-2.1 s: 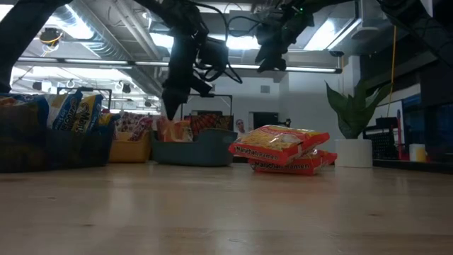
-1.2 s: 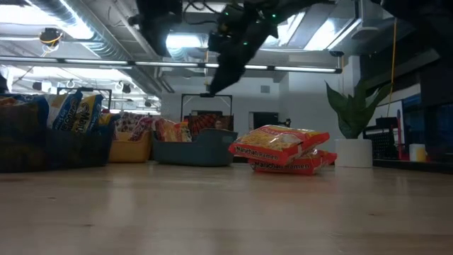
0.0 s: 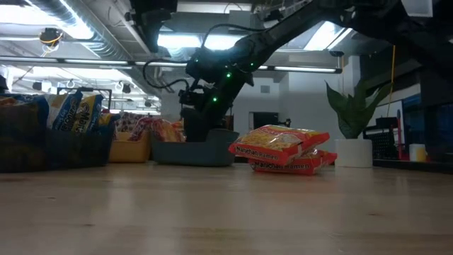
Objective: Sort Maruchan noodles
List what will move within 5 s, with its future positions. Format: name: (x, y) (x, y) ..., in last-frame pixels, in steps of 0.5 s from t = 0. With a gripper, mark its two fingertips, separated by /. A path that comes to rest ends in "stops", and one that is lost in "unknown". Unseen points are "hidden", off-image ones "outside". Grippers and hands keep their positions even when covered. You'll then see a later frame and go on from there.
orange Maruchan ramen packet: (181, 140) (183, 140) (183, 131) (183, 123) (184, 119) (186, 124) (183, 122) (178, 125) (175, 129) hidden hidden
robot's left gripper: (154, 52)/(156, 53) (154, 52)/(156, 53) (154, 52)/(156, 53) (155, 51)/(157, 52) (156, 50)/(159, 51) (158, 49)/(161, 50) (161, 45)/(163, 45) (161, 45)/(163, 45) (161, 45)/(163, 45) (161, 45)/(163, 45) (165, 44)/(166, 43)
robot's right gripper: (184, 151)/(191, 150) (194, 153)/(195, 153) (185, 139)/(185, 139) (174, 112)/(174, 112) (179, 108)/(179, 108) (183, 111)/(183, 111) (188, 109)/(188, 109) (174, 114)/(174, 115) (161, 108)/(172, 118) (166, 102)/(177, 111) (206, 120)/(218, 121)

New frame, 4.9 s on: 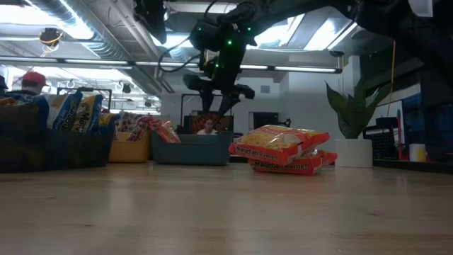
teal plastic basket: (191, 149) (191, 149) (193, 149) (198, 149) (203, 149) (204, 149) (204, 149) (199, 149) (191, 149) stops
orange Maruchan ramen packet: hidden hidden hidden hidden hidden hidden hidden hidden (187, 129) (174, 122) (176, 126)
orange Maruchan ramen packet: (168, 137) (168, 137) (169, 137) (173, 137) (178, 136) (178, 136) (178, 136) (174, 136) (168, 137) stops
robot's right gripper: (204, 116)/(217, 118) (195, 134)/(207, 135) (186, 147)/(198, 146) (201, 151)/(205, 150) (195, 128)/(196, 128) (193, 148)/(208, 148) (200, 156)/(208, 155) (200, 144)/(200, 144) (184, 123)/(184, 123) (172, 108)/(172, 108) (176, 110)/(176, 110)

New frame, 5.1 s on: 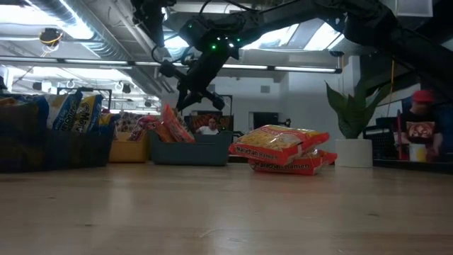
orange Maruchan ramen packet: (279, 145) (279, 145) (279, 145) (279, 145) (279, 145) (279, 145) (279, 145) (279, 145) (283, 143) (287, 142) (288, 127)
orange Maruchan ramen packet: (178, 127) (184, 139) hidden hidden hidden hidden hidden hidden hidden hidden hidden
robot's left gripper: (162, 47)/(164, 46) (162, 47)/(164, 47) (163, 47)/(164, 46) (161, 48)/(163, 48) (160, 49)/(162, 49) (187, 28)/(188, 23) (233, 54)/(232, 43) (247, 125)/(251, 114) (254, 145)/(258, 128) (252, 155)/(256, 144) (258, 115)/(258, 115)
robot's right gripper: (176, 110)/(176, 110) (172, 110)/(180, 114) (217, 134)/(223, 134) (203, 145)/(213, 145) (257, 105)/(265, 106) (306, 81)/(319, 85) (346, 101)/(366, 108) (355, 105)/(377, 112) stops

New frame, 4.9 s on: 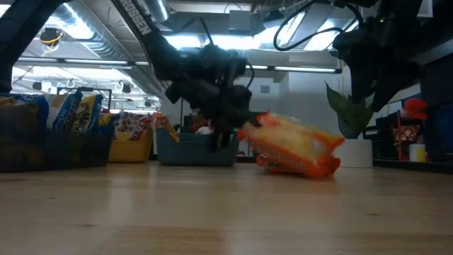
orange Maruchan ramen packet: (291, 142) (256, 92) (213, 114) (210, 120) (207, 125) (204, 131) (200, 135) stops
robot's left gripper: (258, 130)/(258, 130) (238, 78)/(238, 78) (198, 98)/(198, 98) (190, 119)/(190, 119) (188, 121)/(193, 115) (191, 107)/(195, 99) (179, 120)/(180, 119) (174, 127)/(174, 127) (186, 128)/(186, 128) (181, 119)/(181, 119) (180, 81)/(180, 81)
robot's right gripper: (356, 105)/(375, 112) (341, 81)/(362, 91) (343, 61)/(363, 74) (343, 63)/(362, 75) (343, 63)/(362, 75) (343, 63)/(362, 75) (343, 63)/(362, 75) (343, 63)/(361, 75) (342, 65)/(361, 76) (280, 74)/(295, 85) (219, 95)/(223, 98)

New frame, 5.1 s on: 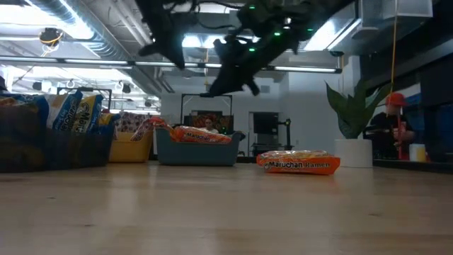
robot's left gripper: (183, 71)/(183, 71) (180, 54)/(180, 54) (180, 54)/(180, 54) (160, 60)/(161, 60) (130, 50)/(130, 50) (128, 35)/(128, 35) (129, 34)/(129, 34) (153, 25)/(154, 24) (198, 49)/(201, 36) (227, 113)/(236, 97) (236, 145)/(247, 130)
robot's right gripper: (209, 95)/(211, 96) (184, 110)/(185, 110) (203, 132)/(203, 132) (186, 109)/(186, 109) (191, 103)/(191, 103) (178, 122)/(178, 122) (190, 131)/(190, 131) (249, 120)/(249, 120) (339, 122)/(352, 125) (312, 137)/(337, 152) (299, 158)/(325, 172)

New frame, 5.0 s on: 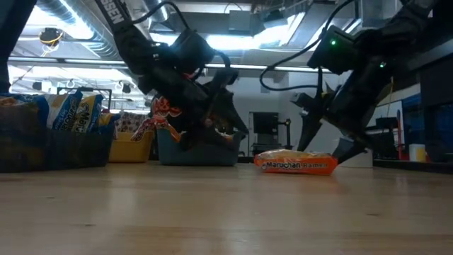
orange Maruchan ramen packet: (295, 162) (288, 162) (278, 162) (268, 160) (262, 154) (252, 142) (242, 111) (226, 79) (214, 85) (209, 110) (206, 121)
robot's left gripper: (236, 145)/(247, 130) (234, 153)/(248, 136) (225, 163)/(244, 144) (229, 176)/(249, 154) (234, 169)/(250, 148) (240, 139)/(252, 116) (233, 117)/(241, 94) (219, 63)/(224, 42) (196, 55)/(200, 36) (191, 60)/(196, 42) (188, 68)/(194, 51)
robot's right gripper: (299, 158)/(325, 172) (290, 155)/(313, 171) (279, 146)/(300, 164) (258, 149)/(279, 167) (258, 150)/(278, 168) (250, 134)/(261, 150) (240, 107)/(245, 116) (230, 68)/(234, 75) (214, 78)/(217, 83) (206, 99)/(208, 105) (206, 114)/(209, 121)

